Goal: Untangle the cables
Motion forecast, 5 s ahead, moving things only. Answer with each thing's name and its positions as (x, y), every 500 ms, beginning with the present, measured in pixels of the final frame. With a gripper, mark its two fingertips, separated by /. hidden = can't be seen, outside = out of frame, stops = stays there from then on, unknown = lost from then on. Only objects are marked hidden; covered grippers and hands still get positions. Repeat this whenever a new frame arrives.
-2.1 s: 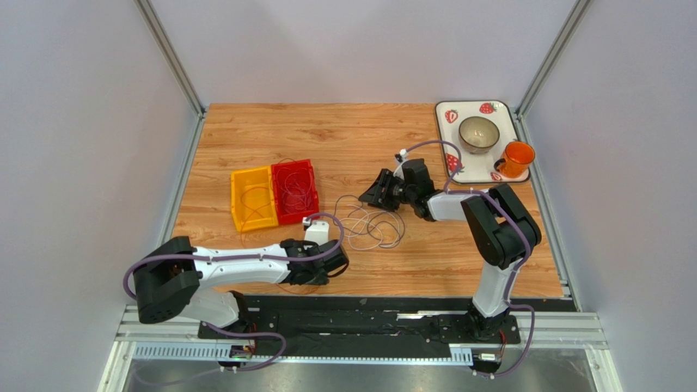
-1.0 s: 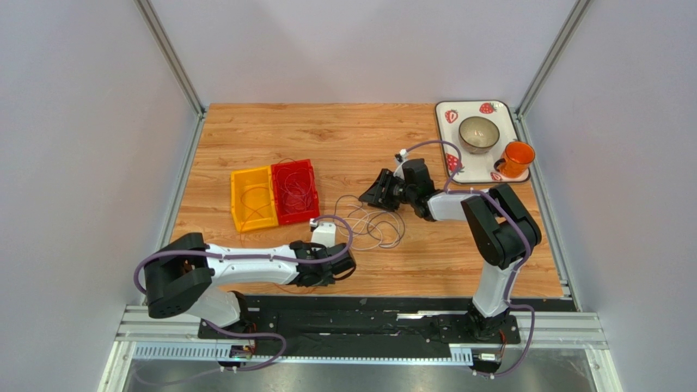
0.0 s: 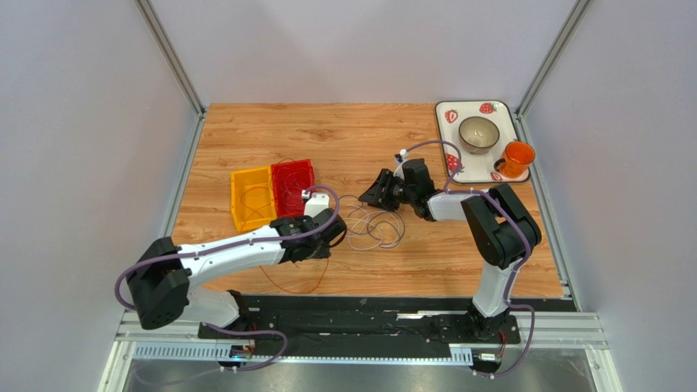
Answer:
robot's left gripper: (314, 247)/(323, 248) (287, 248)/(297, 247) (289, 248)/(297, 248) (294, 246)/(295, 246) (295, 242)/(295, 242) (285, 213)/(293, 211) (289, 244)/(297, 242) (291, 245)/(298, 243) (292, 247)/(299, 246) (301, 247)/(306, 246) (302, 246)/(302, 246)

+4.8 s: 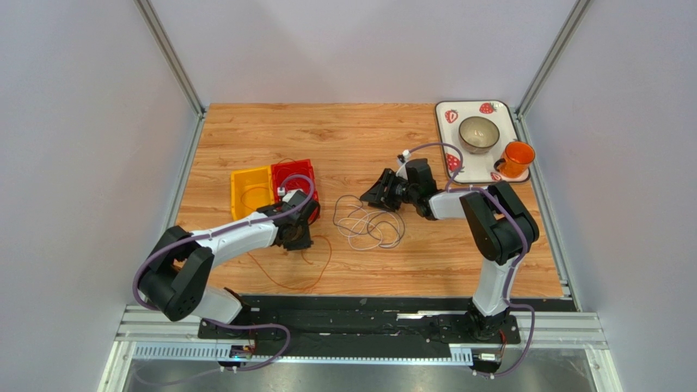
orange cable: (298, 264) (298, 260) (290, 253) (284, 251) (285, 252) (286, 252) (286, 252) (286, 252) (293, 249) (298, 248) (282, 216)
robot's left gripper: (301, 247)/(306, 246) (306, 244)/(306, 244) (297, 224)/(297, 224) (248, 194)/(248, 194) (257, 243)/(282, 237) (267, 252)/(282, 247) (272, 252)/(282, 249) (275, 255)/(283, 252) (291, 249)/(296, 247) (304, 241)/(304, 241) (283, 195)/(283, 195)

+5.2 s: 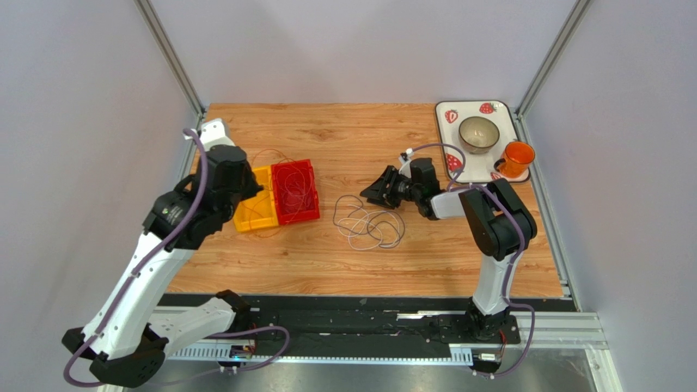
orange cable: (272, 198) (254, 178) (237, 158) (246, 148) (240, 154) (229, 161) (241, 167) (250, 178) (254, 188) (255, 195) (255, 196)
robot's left gripper: (254, 175)/(254, 175) (204, 135)/(204, 135) (175, 102)/(175, 102) (191, 75)/(191, 75) (174, 91)/(174, 91) (147, 90)/(147, 90) (170, 110)/(170, 110) (208, 143)/(208, 143) (235, 189)/(235, 189) (253, 224)/(253, 224) (269, 239)/(269, 239)

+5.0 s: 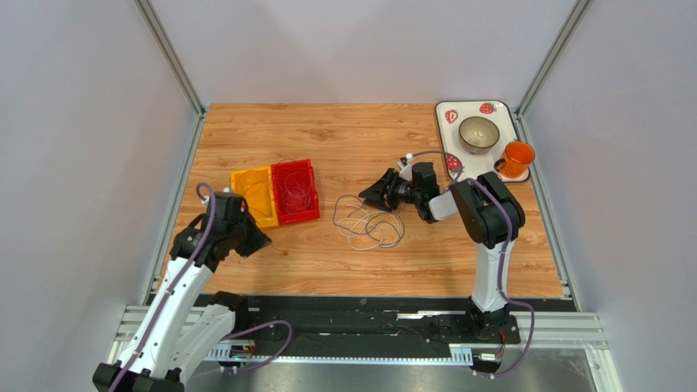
robot's left gripper: (270, 241)/(270, 241) (261, 221)/(261, 221) (252, 194)/(252, 194) (247, 197)/(247, 197) (261, 199)/(261, 199) (258, 196)/(269, 192) (265, 189)/(278, 186) (320, 213)/(333, 216) (354, 210)/(365, 215) (354, 211)/(362, 215) (351, 208)/(359, 212)
robot's right gripper: (360, 194)/(364, 200) (360, 193)/(364, 199) (360, 194)/(364, 200) (361, 193)/(364, 199) (361, 192)/(364, 199) (361, 192)/(363, 198) (361, 193)/(364, 200) (368, 190)/(372, 195) (391, 187)/(396, 192) (392, 191)/(398, 197) (391, 192)/(396, 198)

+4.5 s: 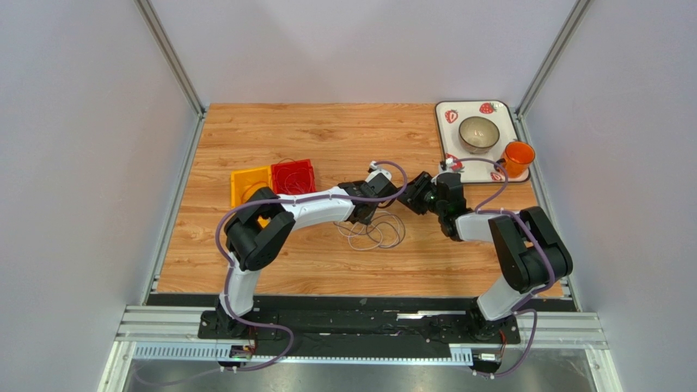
dark purple cable: (371, 222) (371, 222) (371, 222) (370, 224) (371, 219) (371, 206) (352, 210) (348, 208) (338, 201) (336, 200) (346, 200)
robot's left gripper: (354, 211)/(362, 215) (351, 208)/(359, 212) (352, 208)/(356, 210) (350, 207)/(355, 210) (353, 200)/(353, 200) (340, 118)/(340, 118) (314, 120)/(314, 120) (311, 116)/(311, 116) (307, 105)/(307, 105) (308, 106)/(308, 106) (309, 117)/(314, 118)
robot's right gripper: (392, 191)/(398, 197) (391, 193)/(396, 198) (390, 192)/(395, 198) (389, 192)/(394, 197) (388, 192)/(394, 197) (383, 192)/(388, 196) (370, 188)/(377, 193) (360, 196)/(362, 200) (341, 208)/(344, 205) (337, 211)/(343, 208) (343, 211)/(343, 211)

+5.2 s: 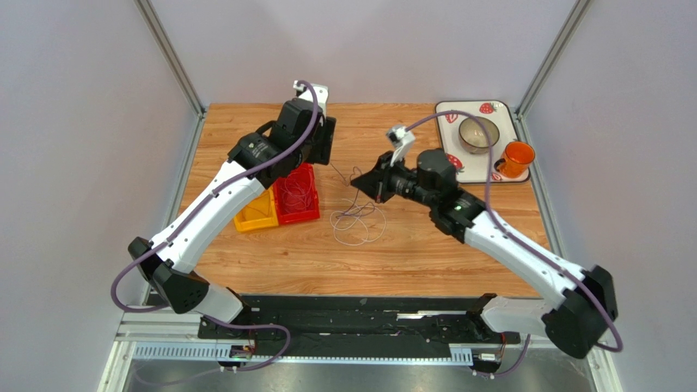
dark purple cable: (353, 199) (379, 165) (339, 163) (283, 173) (254, 180) (250, 183) (247, 187) (250, 193) stops
robot's left gripper: (305, 143)/(327, 148) (298, 188)/(319, 193) (241, 212)/(265, 215) (213, 224)/(240, 224) stops
robot's right gripper: (351, 183)/(351, 183) (371, 138)/(371, 138) (328, 129)/(328, 129) (268, 140)/(268, 140) (240, 143)/(240, 143) (228, 145)/(228, 145) (225, 158)/(225, 158) (236, 178)/(236, 178) (248, 186)/(248, 186) (246, 180)/(246, 180) (259, 190)/(259, 190)

